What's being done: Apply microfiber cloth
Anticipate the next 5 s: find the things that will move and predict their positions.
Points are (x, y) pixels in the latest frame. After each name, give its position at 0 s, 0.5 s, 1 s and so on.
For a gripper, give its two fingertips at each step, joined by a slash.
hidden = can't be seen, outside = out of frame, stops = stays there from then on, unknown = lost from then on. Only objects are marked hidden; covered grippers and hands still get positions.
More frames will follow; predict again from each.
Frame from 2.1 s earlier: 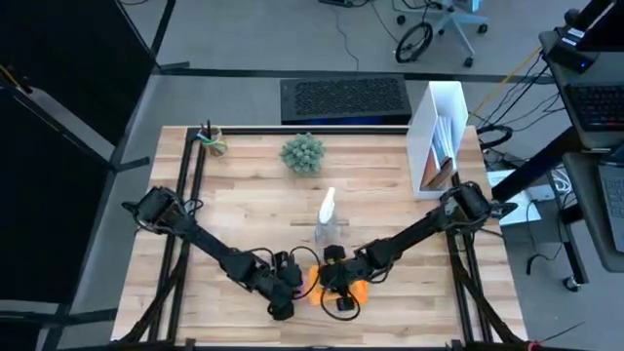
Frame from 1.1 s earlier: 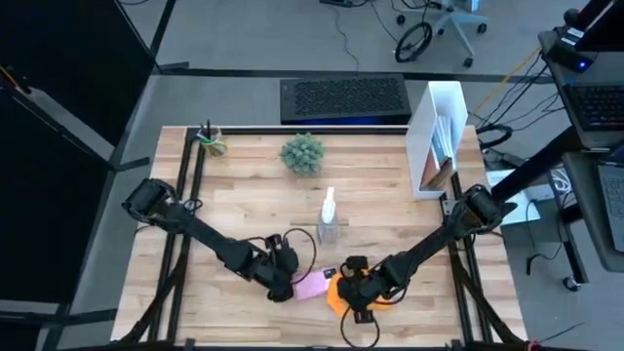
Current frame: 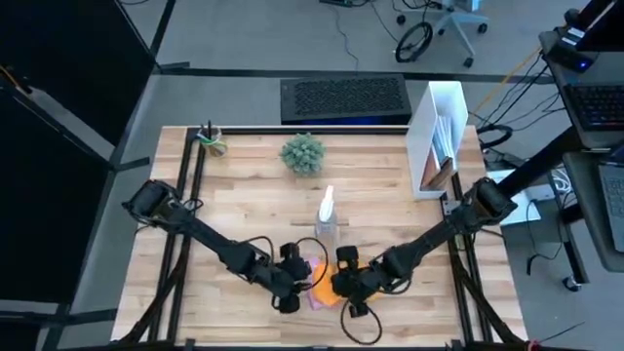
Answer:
smartphone in pink case: (316, 283) (317, 280) hidden (320, 280) hidden (321, 280) hidden (328, 282) stops
orange microfiber cloth: (342, 284) (333, 294) (330, 294) (334, 297) (331, 290) (336, 299) (333, 290) (358, 293) (414, 266) (408, 270) (409, 271)
left gripper: (310, 289)/(311, 285) (314, 273)/(314, 269) (316, 275)/(317, 271) (317, 275)/(318, 271) (317, 275)/(318, 271) (317, 276)/(318, 272) (318, 276)/(319, 272) (320, 276)/(321, 272) (318, 278)/(319, 274) (314, 283)/(315, 278) (307, 293)/(309, 288)
right gripper: (331, 283)/(331, 279) (325, 294)/(326, 290) (319, 292)/(319, 288) (322, 292)/(322, 288) (319, 288)/(319, 284) (325, 297)/(325, 293) (320, 288)/(320, 284) (344, 292)/(345, 289) (390, 266)/(392, 260) (356, 278)/(364, 256) (340, 278)/(346, 262)

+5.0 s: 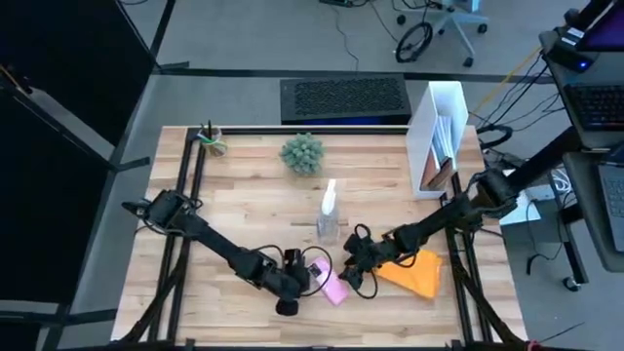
smartphone in pink case: (329, 281) (335, 281) (335, 274) (335, 268) hidden hidden (326, 267) (324, 266) (327, 272) (328, 277) (328, 278)
left gripper: (306, 293)/(308, 289) (323, 289)/(325, 273) (312, 284)/(314, 270) (301, 280)/(302, 269) (291, 280)/(292, 274) (292, 280)/(293, 275) (297, 283)/(298, 278) (306, 288)/(307, 281) (312, 286)/(313, 278) stops
right gripper: (340, 278)/(346, 262) (333, 280)/(339, 265) (336, 275)/(339, 264) (333, 273)/(335, 264) (314, 275)/(315, 268) (308, 277)/(309, 269) (312, 275)/(314, 265) (333, 271)/(333, 258) (337, 278)/(338, 262) (354, 277)/(356, 261) (393, 273)/(395, 256)

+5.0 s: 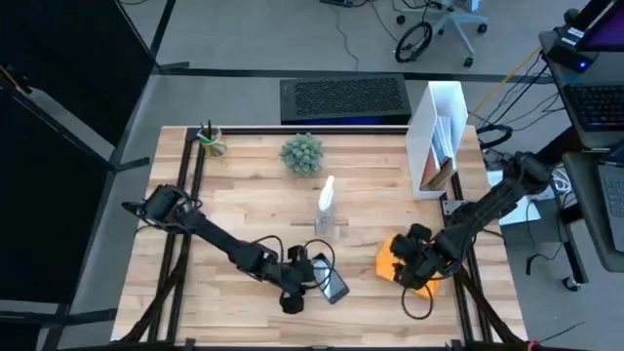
orange microfiber cloth: (408, 265) (403, 267) (373, 286) (353, 280) (346, 278) (358, 283) (371, 293) (354, 287) (346, 283) (347, 293) (352, 301)
left gripper: (315, 287)/(316, 281) (308, 291)/(309, 284) (306, 287)/(307, 280) (317, 276)/(318, 271) (324, 270)/(325, 267) stops
right gripper: (393, 273)/(395, 256) (387, 272)/(389, 268) (361, 288)/(363, 281) (339, 283)/(340, 278) (332, 279)/(332, 276) (344, 282)/(344, 279) (351, 292)/(351, 288) (338, 288)/(338, 284) (331, 284)/(331, 280) (331, 293)/(331, 289) (336, 299)/(336, 295)

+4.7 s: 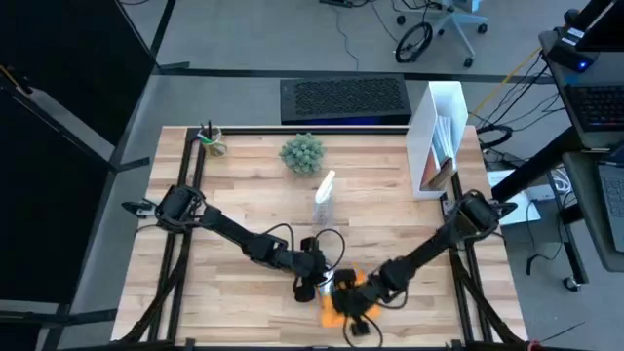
smartphone in pink case: (327, 281) (326, 281) (326, 281) (326, 281) (326, 282) (329, 283) (328, 275) (328, 269) stops
orange microfiber cloth: (349, 301) (354, 301) (359, 300) (365, 299) (364, 293) (372, 277) (360, 254) (357, 256) (371, 263) (367, 256) (355, 269)
left gripper: (327, 272)/(328, 268) (324, 272)/(327, 264) (321, 272)/(326, 260) (319, 272)/(325, 256) (317, 272)/(325, 259) (313, 285)/(320, 271) (313, 290)/(315, 278) (312, 285)/(315, 276) (314, 281)/(316, 275) (321, 285)/(322, 277) (329, 267)/(330, 261)
right gripper: (332, 299)/(332, 295) (338, 299)/(338, 295) (343, 298)/(343, 294) (348, 297)/(348, 293) (348, 293)/(348, 289) (352, 281)/(352, 277) (339, 263)/(339, 259) (339, 262)/(340, 258) (353, 264)/(354, 261) (349, 261)/(350, 257) (339, 271)/(339, 267)

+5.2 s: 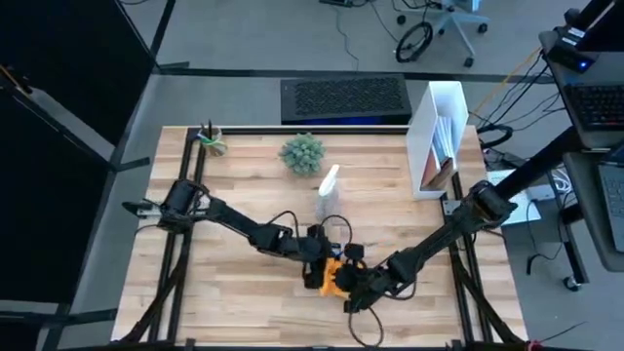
orange microfiber cloth: (349, 278) (349, 278) (348, 278) (348, 279) (350, 285) (354, 294) (356, 284) (357, 290) (356, 295) (399, 279) (391, 272)
right gripper: (333, 278)/(334, 274) (333, 278)/(334, 274) (333, 277)/(334, 273) (333, 278)/(334, 274) (335, 282)/(336, 278) (340, 290)/(341, 286) (341, 280)/(342, 277) (341, 286)/(342, 282) (341, 291)/(342, 287) (377, 272)/(379, 267) (359, 281)/(365, 268)

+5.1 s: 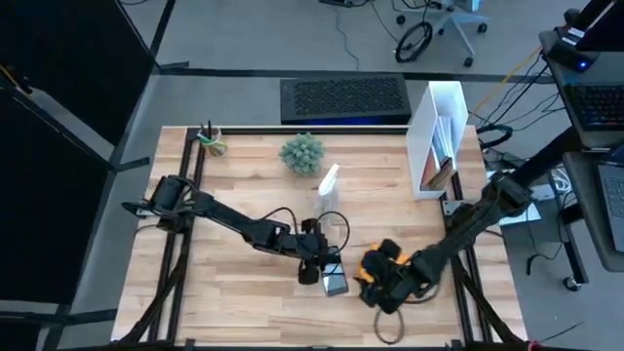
smartphone in pink case: (333, 271) (332, 271) (330, 273) (330, 278) (332, 281) (332, 282) (328, 283) stops
left gripper: (337, 261)/(338, 257) (337, 261)/(338, 257) (333, 260)/(334, 256) (320, 278)/(322, 263) (320, 277)/(322, 267) (318, 272)/(320, 264) (317, 278)/(318, 270) (308, 272)/(309, 264) (289, 248)/(290, 242) (270, 223)/(270, 220) (266, 229)/(266, 227)
right gripper: (356, 283)/(362, 268) (338, 291)/(343, 276) (334, 292)/(339, 274) (338, 293)/(342, 274) (340, 293)/(346, 275) (340, 294)/(345, 278) (336, 286)/(338, 270) (341, 272)/(342, 258) (361, 249)/(362, 240) (381, 225)/(381, 222) (387, 213)/(387, 210)

